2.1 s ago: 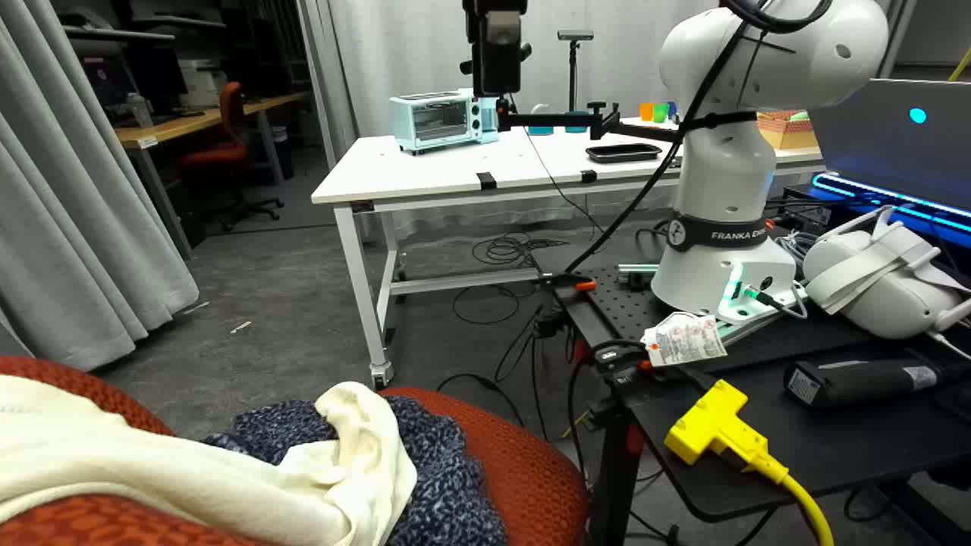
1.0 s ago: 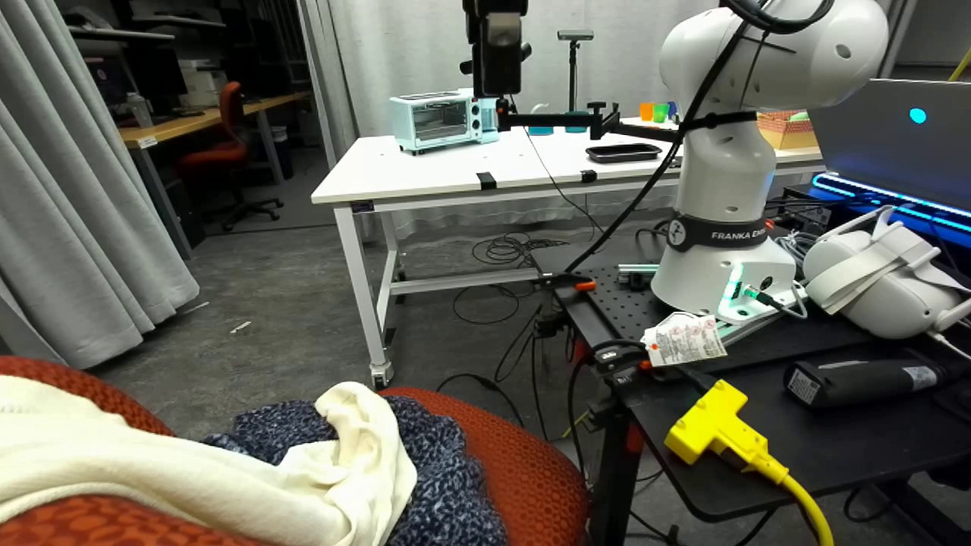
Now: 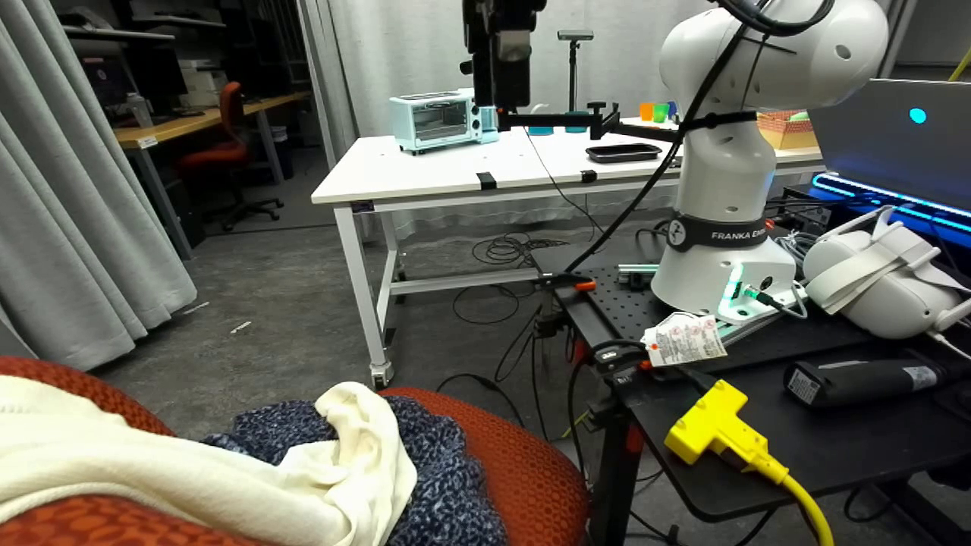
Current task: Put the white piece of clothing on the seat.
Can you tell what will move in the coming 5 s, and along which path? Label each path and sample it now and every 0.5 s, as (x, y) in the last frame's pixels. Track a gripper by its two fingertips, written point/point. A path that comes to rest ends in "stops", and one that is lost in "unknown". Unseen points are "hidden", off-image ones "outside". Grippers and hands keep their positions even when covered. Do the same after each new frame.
white piece of clothing: (205, 476) (205, 476) (205, 476) (205, 476) (205, 476) (205, 476) (205, 476) (205, 476) (205, 476) (203, 472) (175, 437)
black robot gripper: (513, 105)/(485, 103) (595, 241)/(505, 191) (593, 285)/(494, 218) (460, 303)/(403, 231) (223, 346)/(235, 260) (21, 403)/(79, 293) outside outside outside outside outside

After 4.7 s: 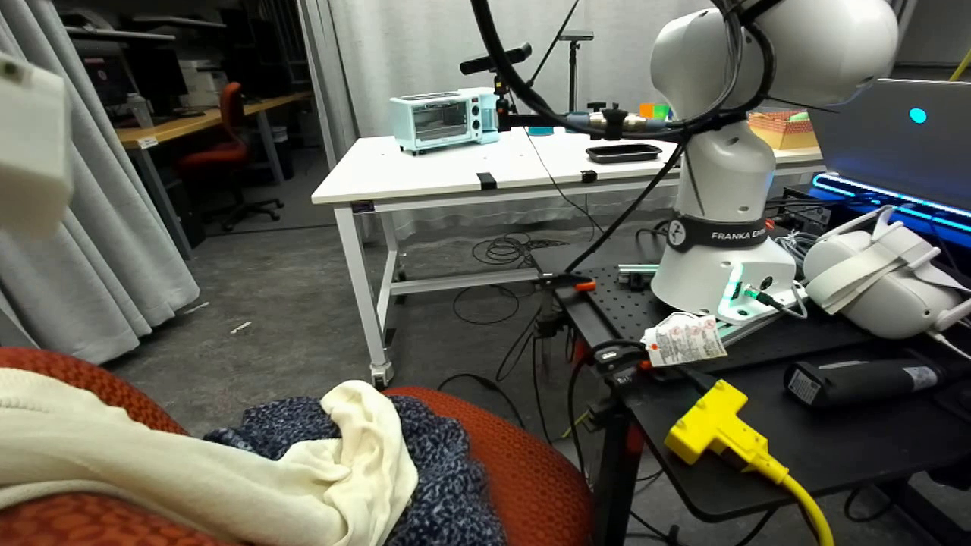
white piece of clothing: (202, 470) (162, 421) (121, 372) (156, 274) (212, 174) (217, 161) (222, 148) (267, 249) (350, 454) (361, 467) (361, 467)

